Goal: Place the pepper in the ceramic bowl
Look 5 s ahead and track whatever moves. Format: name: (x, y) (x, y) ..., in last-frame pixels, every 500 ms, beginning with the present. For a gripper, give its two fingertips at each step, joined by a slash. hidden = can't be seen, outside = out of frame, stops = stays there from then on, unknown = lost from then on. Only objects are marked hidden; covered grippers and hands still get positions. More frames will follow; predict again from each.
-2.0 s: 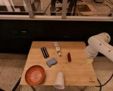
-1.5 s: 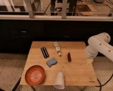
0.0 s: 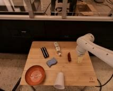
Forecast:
robot's right gripper: (78, 64)/(75, 53) (77, 63)/(73, 53) (76, 64)/(72, 53) (75, 64)/(72, 54) (75, 64)/(71, 54) (75, 64)/(71, 54) (75, 64)/(70, 54) (74, 64)/(70, 54) stops

